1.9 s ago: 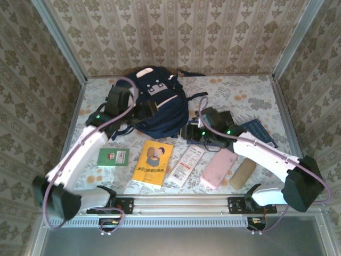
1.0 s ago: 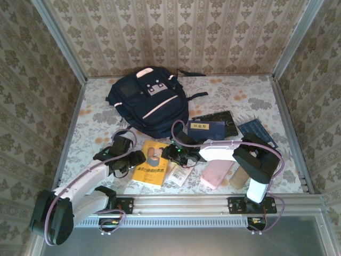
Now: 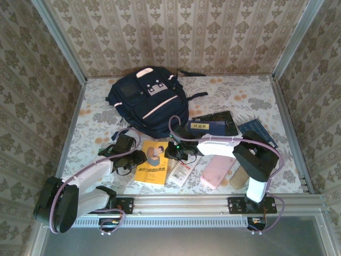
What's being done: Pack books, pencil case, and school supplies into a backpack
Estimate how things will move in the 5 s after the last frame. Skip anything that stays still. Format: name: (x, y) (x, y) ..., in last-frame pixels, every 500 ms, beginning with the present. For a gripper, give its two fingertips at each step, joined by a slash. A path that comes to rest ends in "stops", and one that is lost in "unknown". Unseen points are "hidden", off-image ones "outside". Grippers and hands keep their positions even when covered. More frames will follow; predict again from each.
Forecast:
yellow book: (152, 163) (152, 163) (151, 160) (150, 160) (150, 159) (150, 157) (151, 149) (152, 142) (150, 127) (148, 109) (147, 98)
left gripper: (145, 155)/(146, 159) (149, 153)/(149, 157) (143, 146)/(144, 150) (143, 149)/(144, 152) (143, 149)/(144, 153) (143, 145)/(143, 149) (143, 138)/(144, 142) (144, 131)/(144, 134) (141, 118)/(141, 121) (137, 103)/(137, 107) (136, 93)/(136, 97)
right gripper: (165, 151)/(165, 157) (166, 150)/(166, 156) (165, 146)/(165, 153) (161, 148)/(160, 155) (161, 149)/(159, 155) (162, 146)/(160, 152) (163, 140)/(162, 145) (164, 134)/(165, 137) (163, 127)/(165, 135) (161, 121)/(164, 133) (160, 116)/(164, 130)

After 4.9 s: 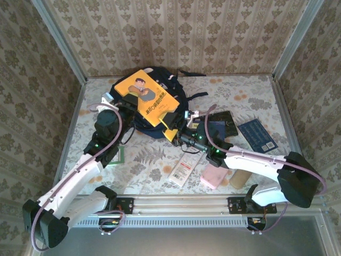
yellow book: (147, 98) (150, 99) (156, 101) (191, 113) (209, 125) (212, 132) (211, 134) (211, 134) (204, 127) (187, 117) (166, 108)
left gripper: (135, 93)/(136, 97) (137, 95)/(137, 98) (140, 96)/(140, 101) (159, 93)/(159, 100) (163, 92)/(163, 98) (166, 96)/(165, 103) (167, 101)/(167, 108) (161, 89)/(162, 95) (152, 71)/(152, 76) (152, 71)/(153, 76) (155, 71)/(156, 77)
right gripper: (160, 117)/(164, 132) (164, 109)/(166, 117) (171, 105)/(173, 109) (202, 117)/(204, 122) (217, 128)/(218, 132) (220, 132)/(220, 137) (220, 133)/(220, 138) (220, 134)/(220, 138) (217, 127)/(217, 131) (201, 114)/(201, 118) (179, 103)/(179, 108)

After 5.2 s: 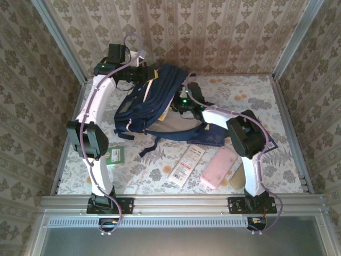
yellow book: (159, 105) (153, 105) (149, 106) (140, 108) hidden hidden hidden hidden hidden hidden hidden
navy backpack: (156, 106) (154, 106) (151, 105) (146, 106) (146, 110) stops
blue book with yellow label: (206, 133) (206, 133) (206, 133) (206, 133) (206, 133) (206, 133) (206, 133) (207, 133) (204, 132) (205, 128) (197, 132)
left gripper: (157, 71)/(158, 76) (154, 71)/(155, 76) (147, 71)/(148, 76) (145, 75)/(146, 81) (159, 87)/(160, 94) (157, 99)/(158, 106) (181, 120)/(180, 127) (194, 134)/(190, 141) (193, 136)/(188, 143) (192, 127)/(191, 133) (182, 130)/(181, 136)
right gripper: (170, 100)/(171, 105) (166, 100)/(166, 105) (164, 96)/(163, 102) (176, 103)/(175, 109) (194, 120)/(194, 126) (201, 123)/(201, 130) (212, 126)/(218, 137) (218, 129)/(225, 139) (219, 130)/(223, 138) (218, 124)/(221, 130) (207, 121)/(209, 126)

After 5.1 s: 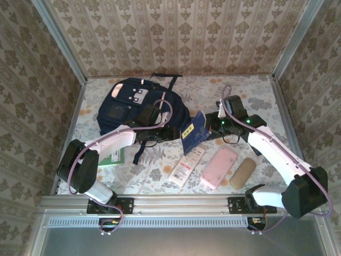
blue book with yellow label: (195, 133) (192, 136) (187, 140) (192, 135) (202, 127) (212, 119) (215, 117) (214, 117) (211, 117) (200, 112) (173, 103)
left gripper: (180, 131)/(179, 137) (175, 132)/(174, 137) (172, 133)/(171, 139) (169, 127)/(168, 132) (165, 115)/(164, 121) (162, 103)/(159, 110) (165, 98)/(163, 105) (166, 100)/(166, 106) (161, 98)/(161, 103) (145, 79)/(146, 86) (144, 77)/(145, 83)
right gripper: (205, 120)/(206, 126) (196, 123)/(198, 129) (185, 131)/(188, 136) (189, 132)/(191, 137) (201, 127)/(203, 131) (213, 122)/(214, 126) (217, 120)/(218, 125) (216, 121)/(217, 126) (214, 120)/(215, 125) (204, 115)/(206, 120) (173, 106)/(175, 111)

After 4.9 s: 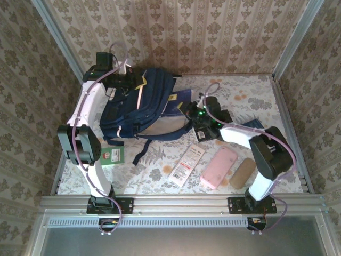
navy backpack: (145, 108) (144, 107) (143, 105) (145, 109) (149, 115) stops
left gripper: (144, 77)/(146, 84) (141, 75)/(143, 80) (140, 74)/(142, 79) (153, 85)/(155, 90) (167, 100)/(167, 106) (161, 107)/(161, 113) (173, 123)/(171, 129) (192, 131)/(187, 137) (196, 128)/(192, 135) (197, 128)/(192, 134) (201, 130)/(196, 137)
right gripper: (178, 106)/(180, 110) (151, 108)/(153, 113) (159, 103)/(159, 111) (176, 105)/(176, 112) (190, 122)/(189, 129) (197, 132)/(197, 139) (211, 122)/(213, 129) (218, 103)/(224, 111) (218, 107)/(227, 116) (219, 111)/(228, 120) (223, 112)/(229, 120)

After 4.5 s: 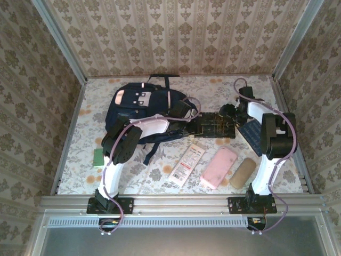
black book: (215, 125) (213, 123) (212, 122) (211, 121) (210, 120) (209, 121) (204, 107) (182, 101) (164, 86) (155, 81) (153, 81)
left gripper: (197, 128)/(192, 134) (201, 131)/(197, 137) (205, 133)/(201, 140) (208, 132)/(205, 140) (209, 128)/(210, 136) (212, 121)/(214, 129) (201, 108)/(203, 114) (173, 101)/(174, 106) (154, 87)/(154, 92) (147, 81)/(146, 86) (145, 82)/(144, 87)
right gripper: (219, 111)/(228, 120) (223, 112)/(229, 120) (227, 113)/(231, 120) (228, 114)/(231, 121) (225, 116)/(229, 123) (224, 113)/(229, 121) (235, 95)/(244, 109) (221, 99)/(230, 114) (193, 104)/(198, 120) (179, 101)/(180, 118) (177, 100)/(177, 116)

